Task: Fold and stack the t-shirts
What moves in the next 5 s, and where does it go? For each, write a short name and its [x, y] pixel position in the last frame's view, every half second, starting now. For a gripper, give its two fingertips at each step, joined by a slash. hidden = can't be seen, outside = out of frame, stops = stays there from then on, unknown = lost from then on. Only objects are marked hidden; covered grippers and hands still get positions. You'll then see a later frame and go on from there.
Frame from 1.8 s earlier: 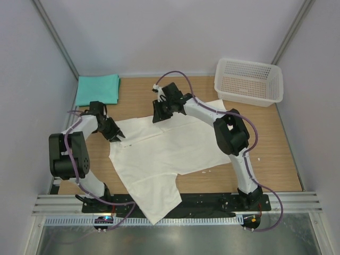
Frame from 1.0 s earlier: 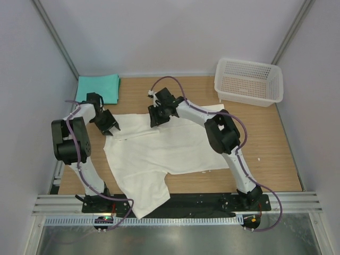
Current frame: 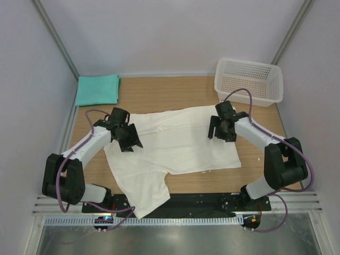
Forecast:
robot's left gripper: [134, 150]/[142, 146] [135, 156]/[142, 153] [132, 149]/[141, 144] [118, 180]/[126, 172] [118, 180]/[122, 175] [121, 177]/[121, 177] [121, 175]/[121, 175] [123, 179]/[123, 179] [122, 179]/[122, 179] [121, 179]/[121, 179] [119, 181]/[119, 181]
robot's right gripper: [211, 138]/[225, 141] [217, 139]/[231, 142] [221, 138]/[236, 142] [218, 137]/[233, 141] [221, 138]/[236, 144] [230, 143]/[242, 150] [233, 160]/[243, 166] [238, 162]/[244, 167] [238, 163]/[242, 166] [240, 164]/[240, 164] [241, 166]/[241, 166]

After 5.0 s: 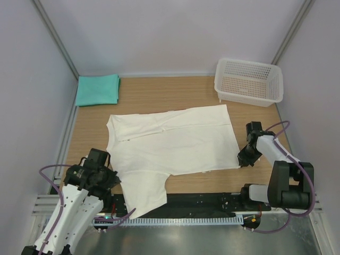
white t-shirt: [169, 149] [169, 148] [168, 142] [171, 144] [172, 145] [172, 139] [172, 136] [172, 135] stops
robot's left gripper: [119, 181]/[119, 181] [119, 176]/[119, 176] [116, 156]/[116, 156] [117, 161]/[117, 161] [117, 167]/[117, 167] [116, 147]/[116, 147] [117, 138]/[117, 138] [116, 133]/[116, 133] [117, 130]/[117, 130] stops
robot's right gripper: [241, 166]/[241, 166] [241, 158]/[241, 158] [235, 145]/[235, 145] [241, 164]/[241, 164] [244, 161]/[244, 161] [238, 137]/[238, 137] [235, 130]/[235, 130] [234, 130]/[234, 130] stops

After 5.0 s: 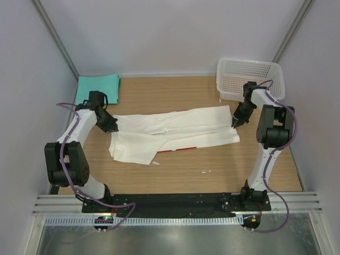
robot's left gripper: [117, 130]/[117, 130] [112, 128]/[118, 123] [120, 151]/[127, 146] [109, 158]/[115, 152] [113, 159]/[117, 155] [114, 158]/[116, 157] [114, 147]/[114, 147] [117, 131]/[117, 131] [120, 120]/[120, 120] [122, 111]/[122, 111] [124, 107]/[124, 107]
robot's right gripper: [233, 127]/[234, 128] [229, 115]/[238, 119] [164, 142]/[174, 145] [149, 157]/[158, 160] [148, 162]/[155, 165] [146, 162]/[151, 164] [149, 160]/[149, 160] [154, 141]/[154, 141] [157, 130]/[157, 130] [158, 122]/[158, 122] [160, 120]/[160, 120]

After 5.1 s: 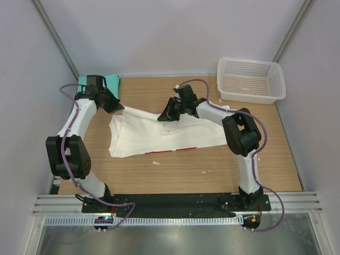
robot's left gripper: [123, 107]/[123, 107] [124, 104]/[124, 104] [127, 102]/[127, 102] [126, 106]/[126, 106] [122, 120]/[122, 120] [124, 140]/[124, 140] [123, 143]/[123, 143] [123, 119]/[123, 119] [127, 112]/[127, 112] [131, 107]/[131, 107] [130, 108]/[130, 108]
robot's right gripper: [159, 120]/[159, 120] [160, 116]/[160, 116] [162, 116]/[162, 116] [162, 116]/[162, 116] [162, 124]/[162, 124] [166, 140]/[166, 140] [165, 144]/[165, 144] [161, 132]/[161, 132] [162, 122]/[162, 122] [165, 118]/[165, 118] [166, 119]/[166, 119]

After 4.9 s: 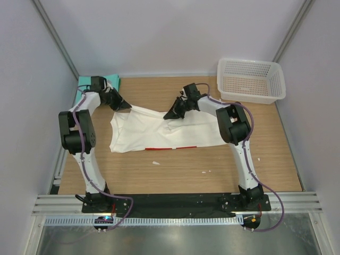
robot's left gripper: [131, 106]/[131, 106] [128, 132]/[128, 132] [127, 141]/[127, 141] [126, 146]/[126, 146] [118, 140]/[124, 134] [122, 129]/[127, 125] [124, 128]/[127, 125] [126, 126]/[127, 125] [126, 126]/[126, 126] [121, 122]/[125, 118] [126, 139]/[131, 135]
robot's right gripper: [165, 118]/[165, 118] [166, 131]/[166, 131] [166, 141]/[166, 141] [165, 145]/[165, 145] [166, 139]/[171, 142] [164, 127]/[168, 128] [165, 128]/[168, 129] [166, 128]/[167, 128] [171, 130]/[171, 130] [171, 127]/[174, 128] [166, 137]/[170, 139]

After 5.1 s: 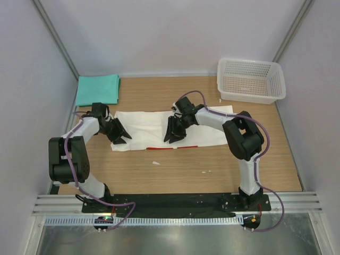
robot's left gripper: [127, 142]/[131, 138] [130, 147]/[134, 143] [131, 150]/[135, 146] [129, 151]/[134, 147] [132, 151]/[133, 150] [133, 135]/[133, 135] [136, 108]/[136, 108] [132, 114]/[132, 114] [131, 138]/[131, 138] [129, 145]/[130, 144] [125, 124]/[131, 120]
robot's right gripper: [165, 141]/[170, 142] [164, 142]/[168, 143] [164, 142]/[168, 143] [164, 144]/[167, 145] [163, 144]/[165, 145] [163, 139]/[163, 139] [162, 117]/[162, 117] [163, 126]/[163, 126] [162, 142]/[162, 142] [163, 144]/[163, 144] [164, 137]/[168, 139]

